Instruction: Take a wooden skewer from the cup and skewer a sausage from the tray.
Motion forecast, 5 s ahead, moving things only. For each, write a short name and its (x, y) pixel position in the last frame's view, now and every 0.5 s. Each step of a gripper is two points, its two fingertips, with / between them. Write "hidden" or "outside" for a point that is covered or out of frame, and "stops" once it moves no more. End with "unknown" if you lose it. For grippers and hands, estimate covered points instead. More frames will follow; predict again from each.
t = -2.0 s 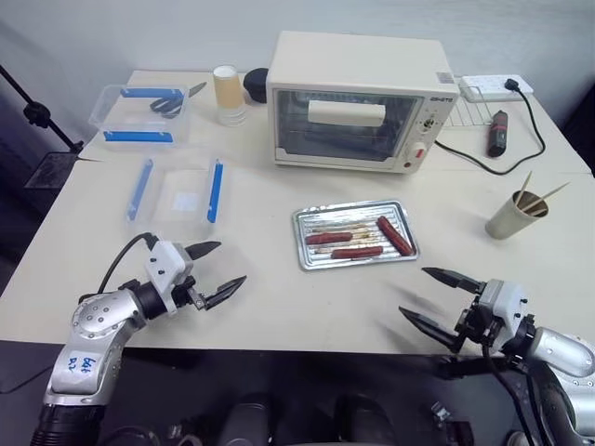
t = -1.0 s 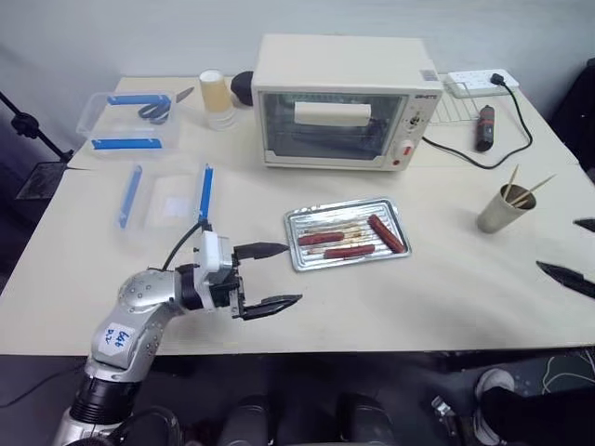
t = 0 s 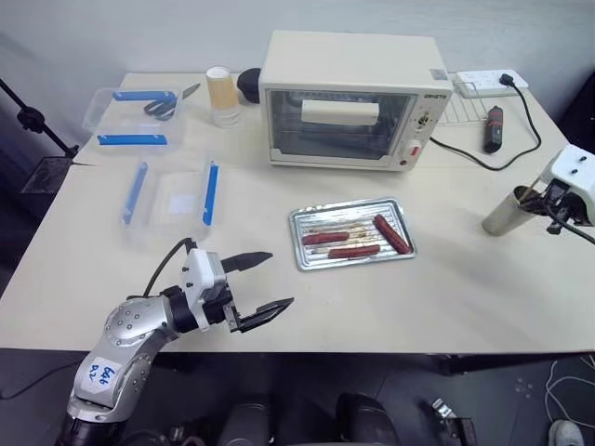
wooden skewer: (519, 200) (534, 190) hidden (518, 212) (524, 206) (514, 186) (452, 166) (372, 196) (341, 210) (318, 223) (251, 255)
metal cup: (512, 211) (523, 203) (511, 222) (510, 219) (511, 219) (511, 219) (510, 218) (514, 218) (516, 219) (513, 218) (507, 216)
left gripper: (272, 255)/(294, 298) (274, 248)/(296, 292) (273, 247)/(295, 291) (271, 248)/(292, 291) (271, 249)/(292, 293) (274, 245)/(295, 289) (291, 221)/(314, 264) (315, 203)/(341, 243) (331, 204)/(346, 229) (313, 228)/(317, 233) (251, 256)/(254, 261)
right gripper: (522, 196)/(519, 205) (534, 191)/(532, 197) (511, 217)/(502, 239) (525, 197)/(512, 223) (524, 206)/(520, 214) (518, 184)/(516, 189) (474, 147)/(472, 152) (398, 177)/(396, 181) (368, 190)/(366, 195) (383, 202)/(379, 214) (419, 236)/(407, 265)

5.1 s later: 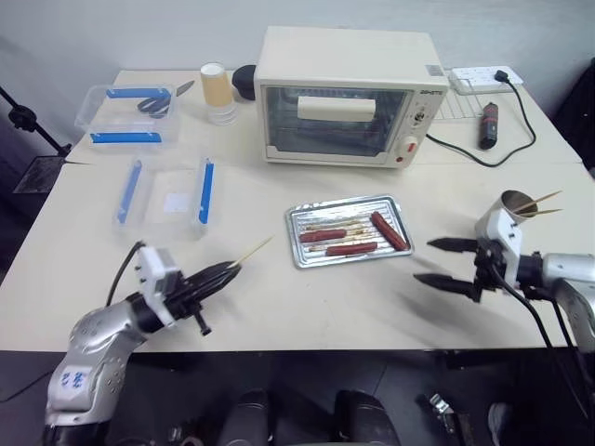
wooden skewer: (238, 261) (234, 267) (236, 271) (238, 266) (259, 283) (281, 280) (291, 279) stops
red sausage: (389, 231) (393, 232) (390, 233) (383, 230) (358, 235) (355, 249) (355, 252) (358, 256) stops
left gripper: (238, 261)/(242, 267) (233, 268)/(237, 272) (236, 271)/(240, 276) (238, 264)/(242, 269) (261, 280)/(264, 286) (278, 278)/(281, 285) (283, 279)/(286, 286) stops
right gripper: (426, 242)/(413, 275) (393, 211)/(374, 238) (384, 216)/(375, 234) (375, 215)/(368, 223) (345, 231)/(341, 245) (339, 245)/(336, 260) (338, 249)/(335, 264) (342, 252)/(339, 266) stops

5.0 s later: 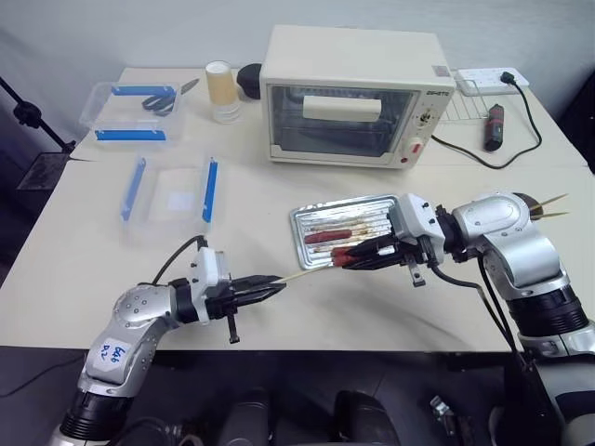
wooden skewer: (290, 277) (294, 278) (294, 276) (300, 274) (313, 269) (325, 268) (334, 270) (293, 266) (199, 211) (150, 175) (189, 206)
red sausage: (360, 256) (360, 257) (361, 257) (360, 259) (366, 259) (371, 261) (375, 266) (329, 257) (221, 184) (154, 143) (190, 184)
left gripper: (284, 277)/(286, 284) (287, 278)/(290, 285) (287, 276)/(289, 284) (293, 274)/(295, 282) (305, 270)/(306, 277) (316, 267)/(318, 275) (325, 268)/(328, 276) (285, 266)/(288, 273) (192, 217)/(199, 220) (129, 169)/(143, 169) (157, 187)/(183, 202)
right gripper: (345, 253)/(341, 267) (345, 254)/(341, 268) (346, 253)/(342, 267) (344, 255)/(342, 269) (350, 255)/(348, 269) (346, 255)/(346, 273) (334, 257)/(339, 281) (354, 242)/(360, 283) (394, 205)/(383, 250) (414, 170)/(385, 213) (404, 184)/(380, 234)

